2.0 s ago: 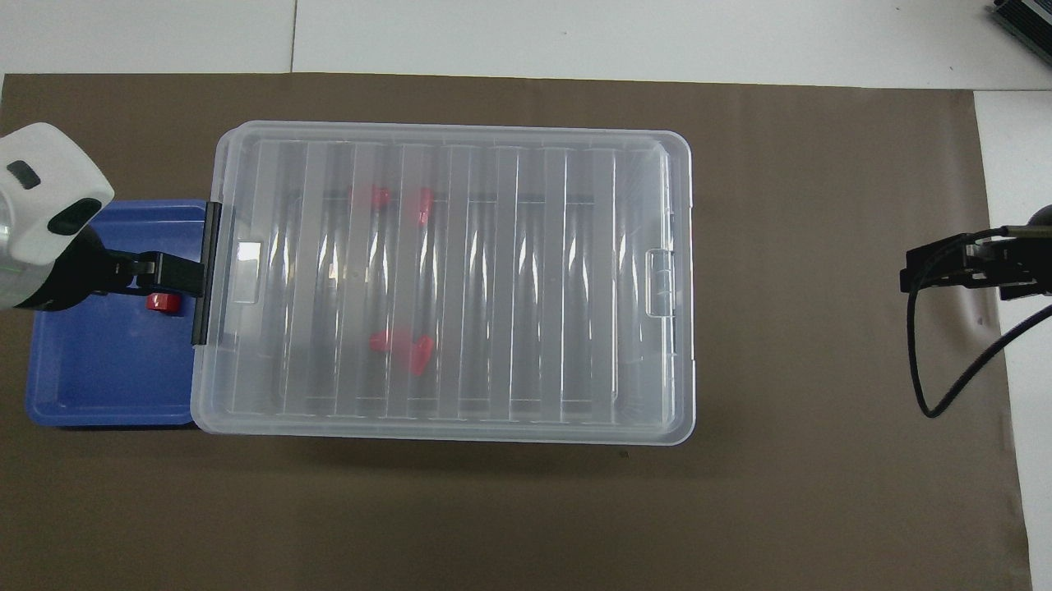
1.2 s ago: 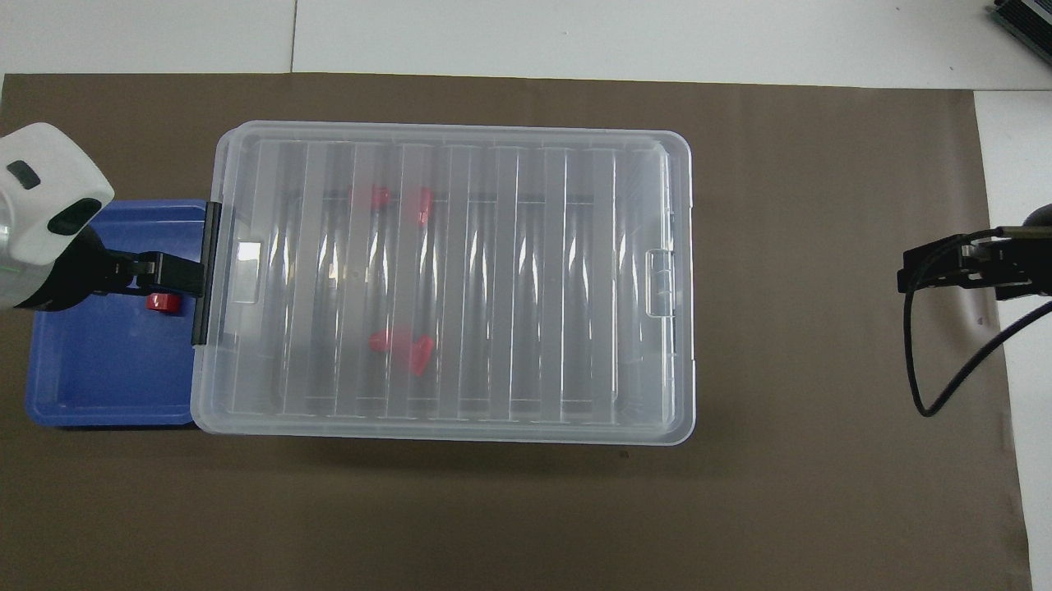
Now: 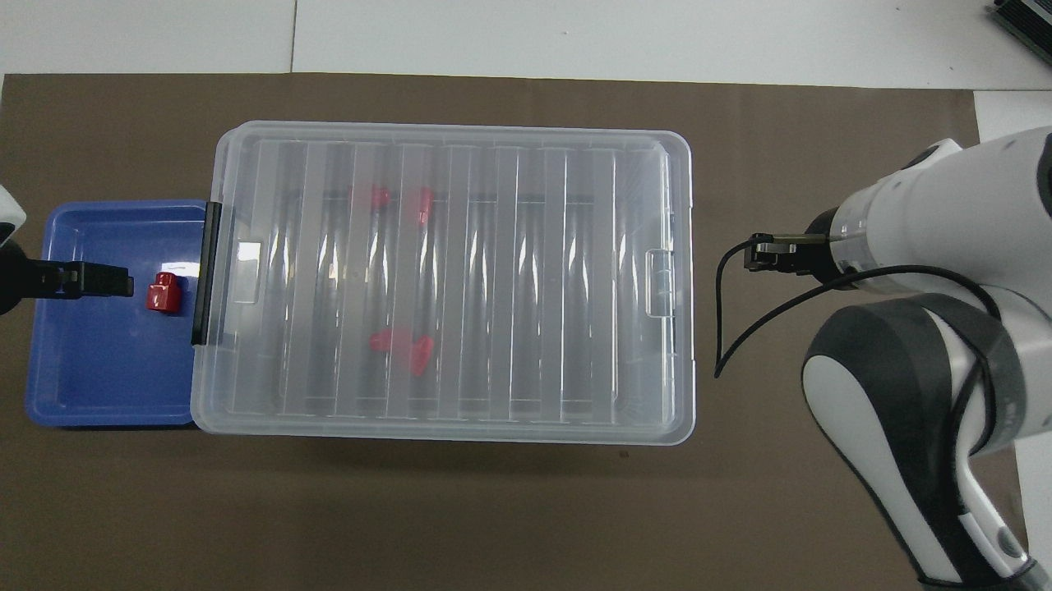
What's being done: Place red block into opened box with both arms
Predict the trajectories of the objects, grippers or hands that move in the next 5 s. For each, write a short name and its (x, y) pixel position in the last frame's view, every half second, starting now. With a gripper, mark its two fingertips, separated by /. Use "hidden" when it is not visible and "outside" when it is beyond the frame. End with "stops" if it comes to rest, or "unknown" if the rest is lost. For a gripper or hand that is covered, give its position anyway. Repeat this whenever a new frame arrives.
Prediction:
clear plastic lid: (449, 281) (449, 281) (450, 281) (476, 281) (538, 281) (596, 284) (629, 286) stops
robot's left gripper: (122, 284)/(39, 286) (147, 289)/(74, 294) (180, 299)/(111, 308) (172, 308)/(103, 304) (166, 299)/(101, 298) (175, 290)/(113, 296) (183, 290)/(124, 295) (183, 289)/(131, 293) (176, 289)/(144, 290) (171, 287)/(149, 288) (156, 276)/(134, 277)
robot's right gripper: (797, 265)/(754, 262) (746, 263)/(681, 257) (736, 266)/(669, 261) (762, 266)/(696, 262) (824, 259)/(758, 259) (881, 264)/(815, 265) (913, 263)/(848, 268) (921, 262)/(856, 269) (932, 252)/(863, 260) (918, 268)/(842, 268) (967, 265)/(881, 262)

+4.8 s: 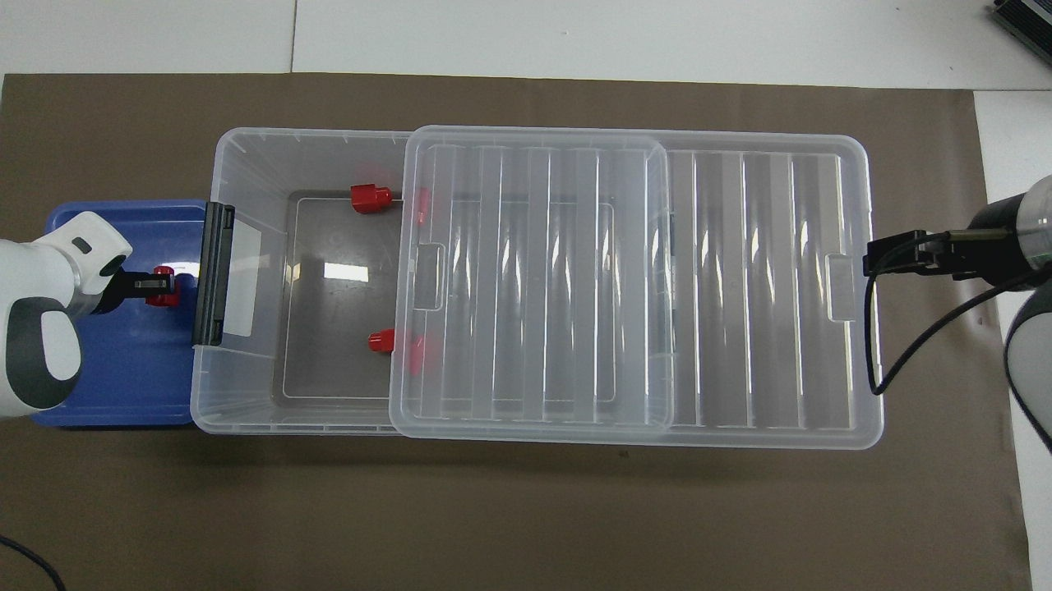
red block: (161, 286) (126, 271) (119, 281) (205, 271) (275, 257) (286, 256) (307, 263) (323, 264) (333, 264) stops
robot's left gripper: (167, 283)/(145, 284) (128, 264)/(103, 265) (89, 269)/(59, 269) (231, 261)/(200, 270) (286, 237)/(259, 245) (288, 243)/(263, 248) (314, 254)/(290, 258) (328, 256)/(306, 260) (337, 258)/(316, 263) (345, 259)/(308, 267) (352, 260)/(296, 272)
robot's right gripper: (953, 269)/(870, 265) (969, 257)/(880, 256) (978, 268)/(888, 267) (993, 280)/(901, 277) (1002, 282)/(910, 279) (1000, 283)/(908, 280) (999, 283)/(907, 280) (999, 283)/(908, 280) (999, 283)/(908, 280) (1000, 283)/(908, 280) (985, 279)/(908, 276)

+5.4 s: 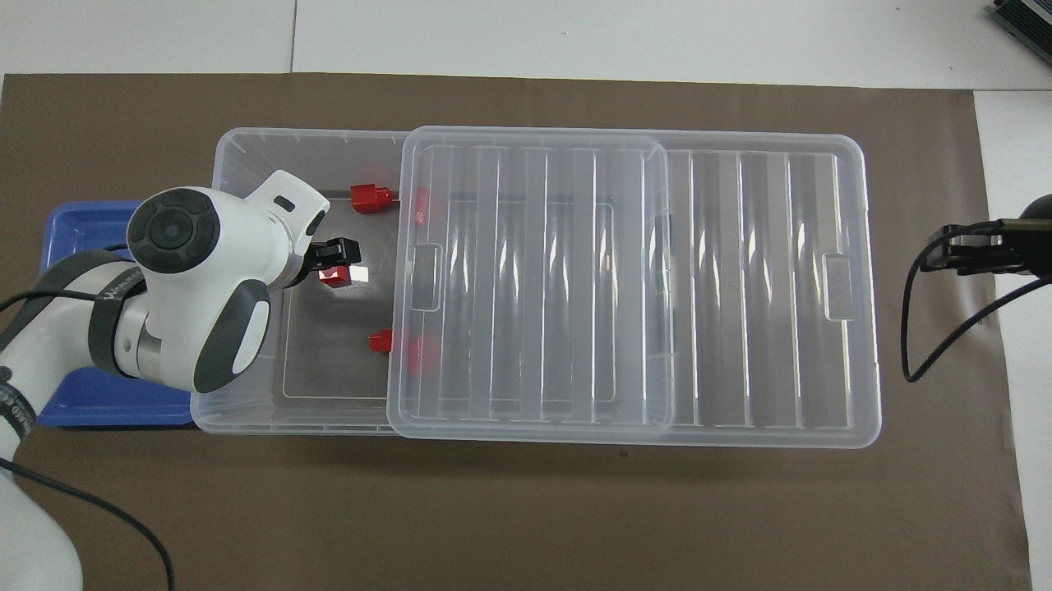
clear plastic lid: (634, 286) (634, 286) (634, 286) (634, 286) (625, 285) (568, 284) (522, 282) (487, 282) (459, 281) (446, 281) (445, 281)
robot's left gripper: (342, 256)/(281, 268) (311, 252)/(239, 266) (200, 252)/(117, 251) (127, 271)/(45, 249) (116, 282)/(34, 258) (95, 289)/(11, 267) (107, 287)/(24, 263) (117, 284)/(33, 258) (131, 276)/(48, 249) (166, 272)/(83, 251) (180, 269)/(96, 255)
robot's right gripper: (962, 264)/(926, 261) (935, 249)/(914, 246) (910, 242)/(909, 242) (893, 246)/(892, 246) (864, 258)/(863, 257) (807, 272)/(806, 272) (766, 284)/(765, 284) (735, 291)/(734, 292) (707, 300)/(706, 300) (699, 306)/(698, 306) (729, 302)/(728, 302)

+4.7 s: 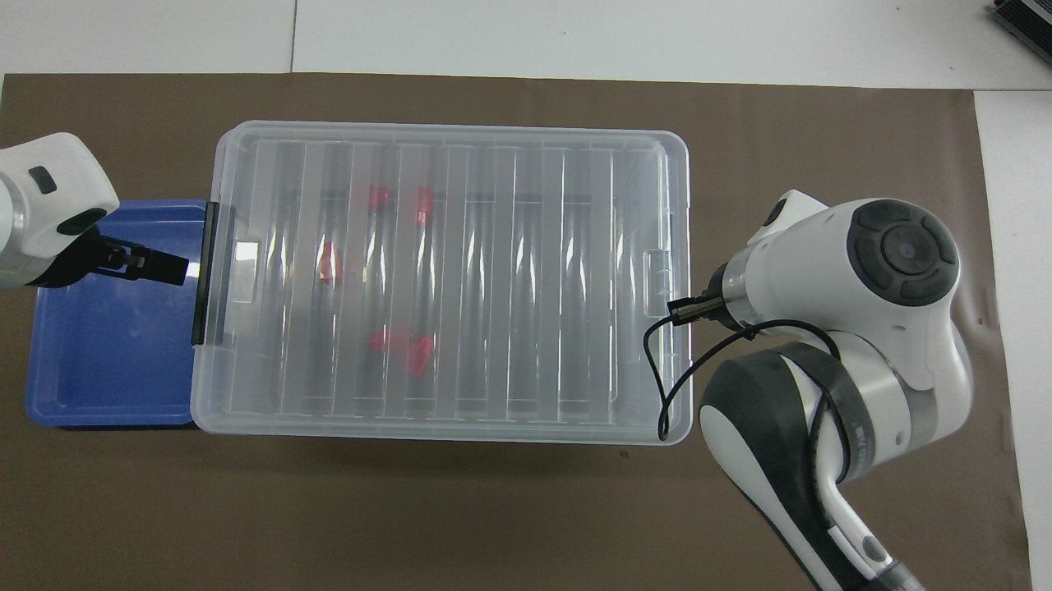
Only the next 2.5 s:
robot's left gripper: (175, 269)/(92, 254) (174, 275)/(89, 262) (146, 292)/(55, 278) (131, 293)/(39, 282) stops
robot's right gripper: (700, 307)/(699, 307) (776, 292)/(768, 292) (921, 269)/(856, 263) (1015, 259)/(929, 248) (1024, 273)/(935, 264) (1023, 290)/(931, 285)

